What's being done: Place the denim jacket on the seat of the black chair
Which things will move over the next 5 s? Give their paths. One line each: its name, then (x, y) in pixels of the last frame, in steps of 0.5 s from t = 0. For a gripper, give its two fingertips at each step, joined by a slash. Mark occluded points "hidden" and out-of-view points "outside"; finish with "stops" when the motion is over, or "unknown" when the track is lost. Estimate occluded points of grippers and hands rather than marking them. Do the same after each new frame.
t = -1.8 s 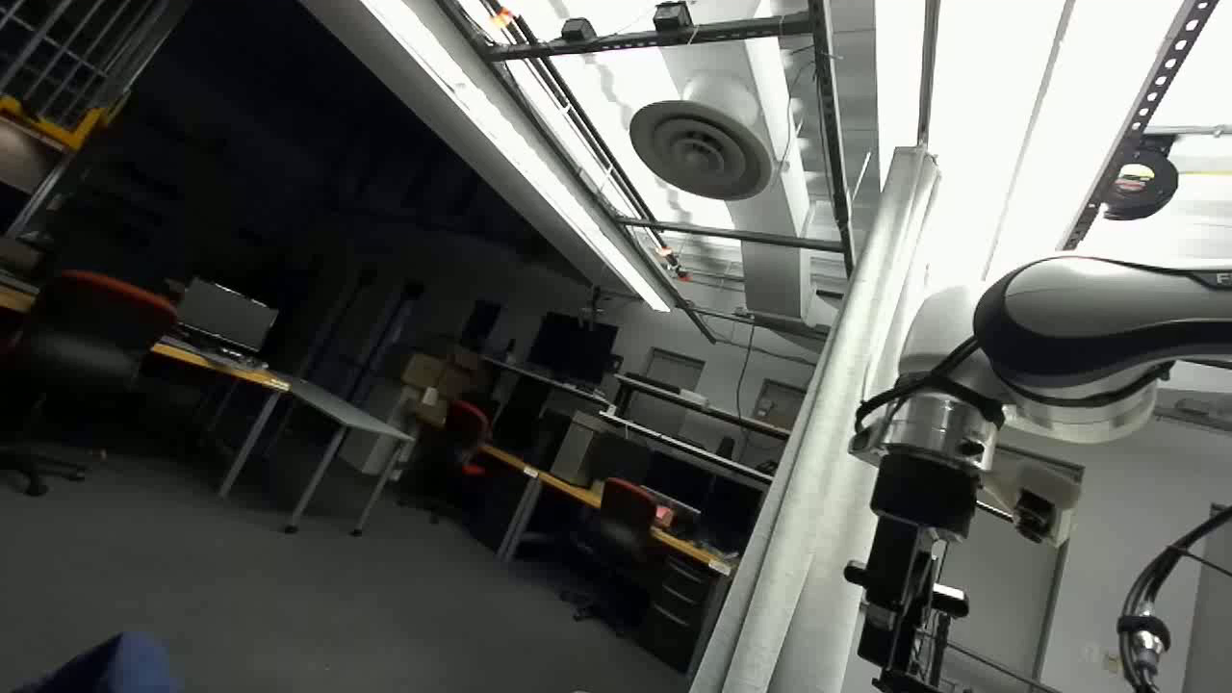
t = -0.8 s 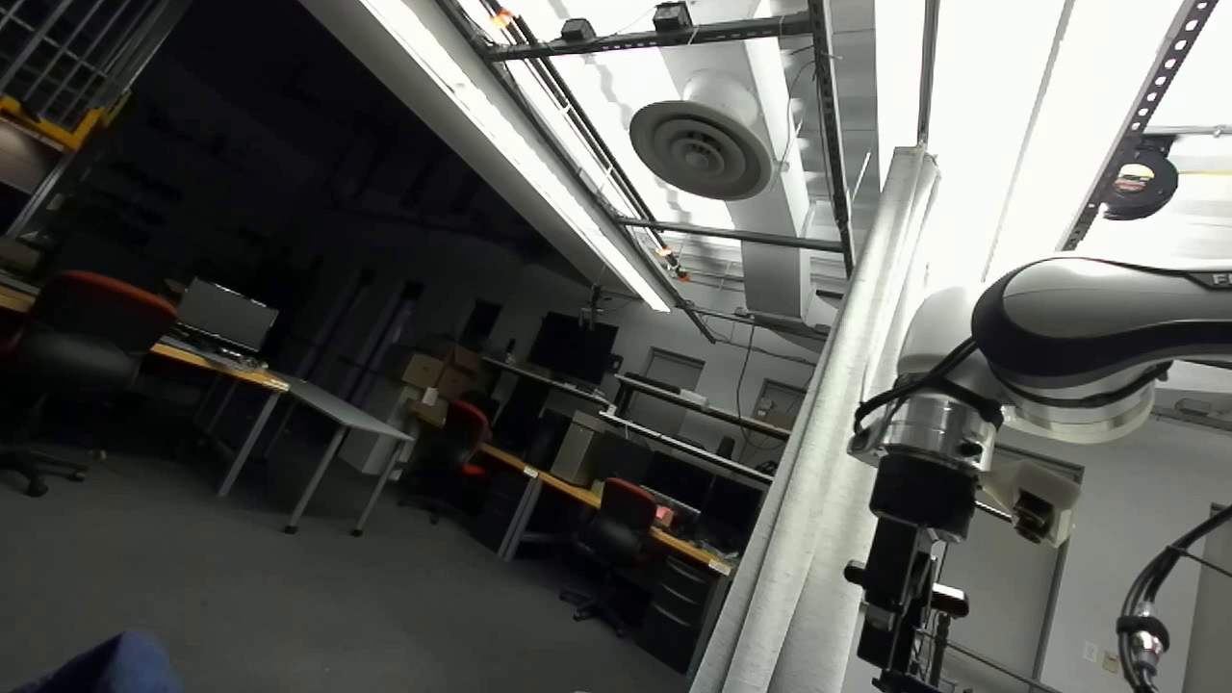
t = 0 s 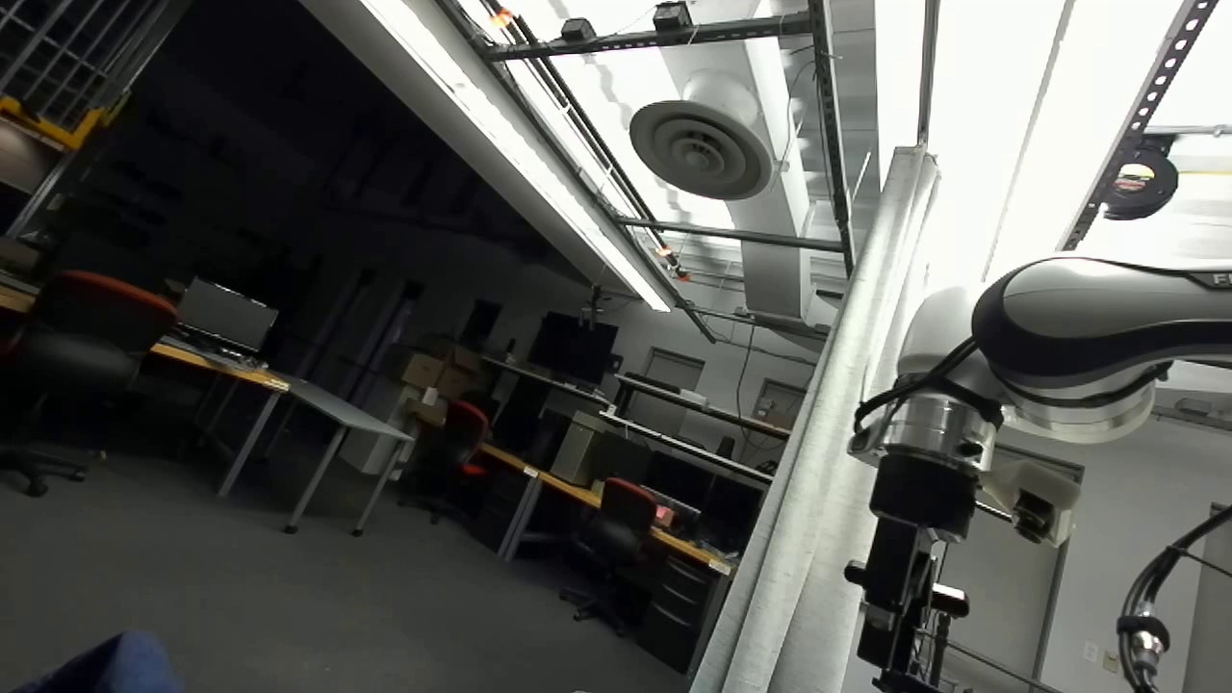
gripper: (893, 666)/(873, 663) (891, 672)/(872, 671) (849, 672)/(847, 684) (803, 649)/(804, 658) (792, 649)/(790, 659) (671, 679)/outside outside outside outside/(374, 678) outside outside

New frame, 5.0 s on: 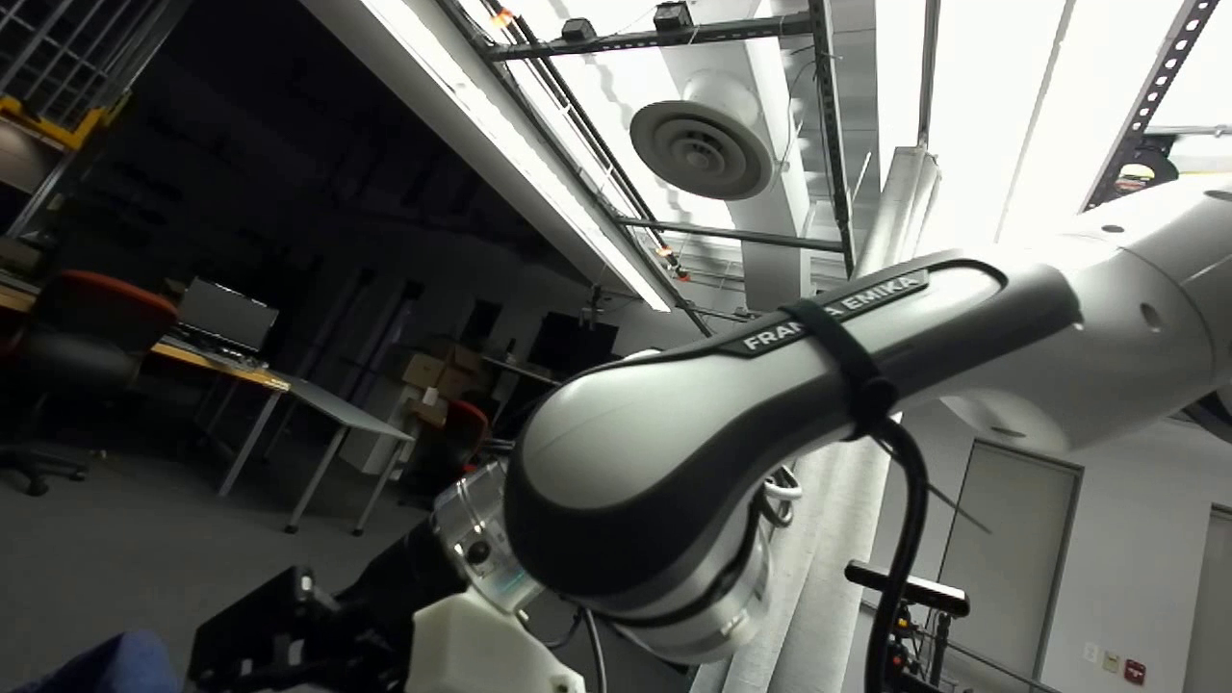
gripper: outside outside outside outside/(177, 670) (332, 522)/(292, 476) (370, 647)/(326, 615) outside outside outside outside outside

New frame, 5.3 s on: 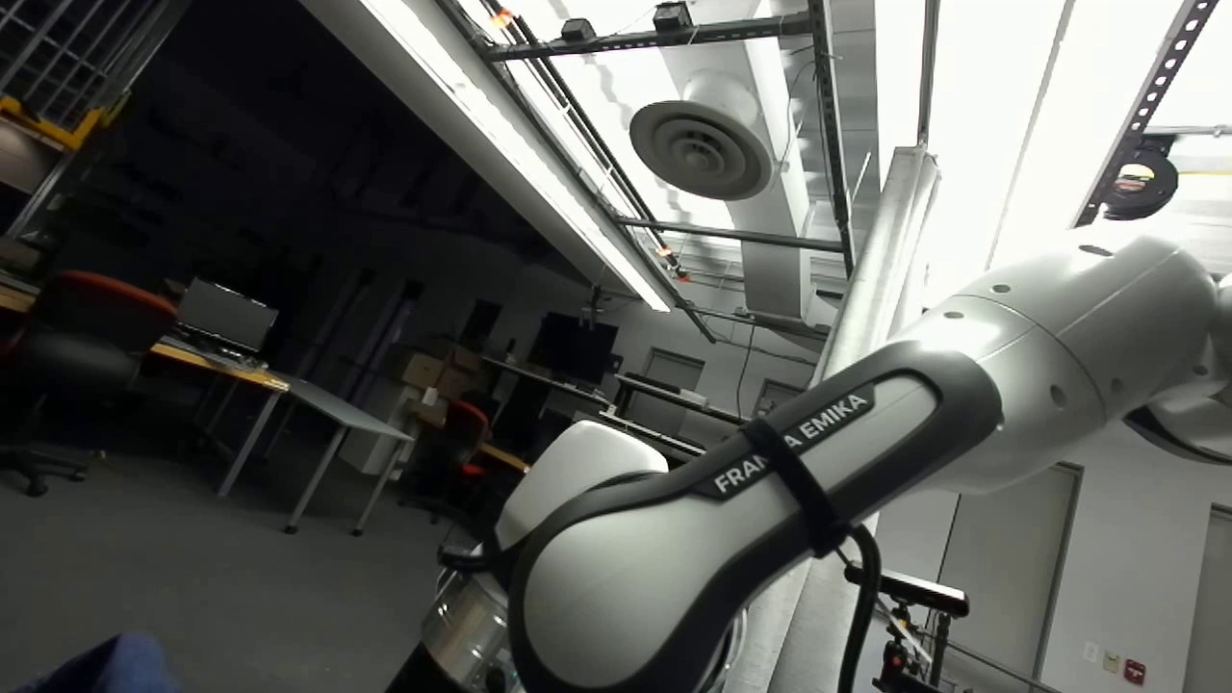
blue denim jacket: (108, 672) (109, 670) (144, 665) (196, 654) (238, 579) (315, 521) (380, 502) (431, 500) (481, 497) (524, 563) (562, 620)
gripper: outside outside outside (289, 605)/(282, 602) (418, 362)/(414, 357) (535, 247)/(533, 241) (614, 147)/(614, 142) (650, 143)/(650, 138) (612, 241)/(611, 237) (637, 383)/(636, 379) (644, 493)/(643, 491)

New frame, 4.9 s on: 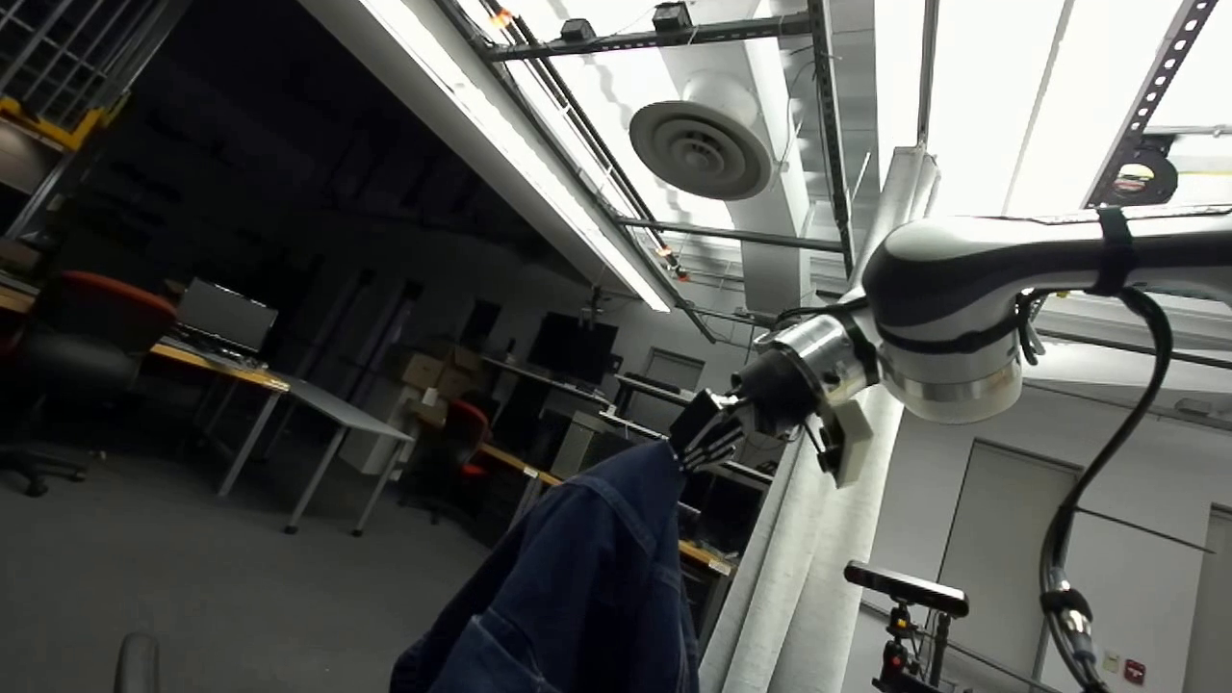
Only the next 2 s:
gripper: (645, 479)/(644, 477) (645, 521)/(637, 516) (656, 512)/(640, 501) stops

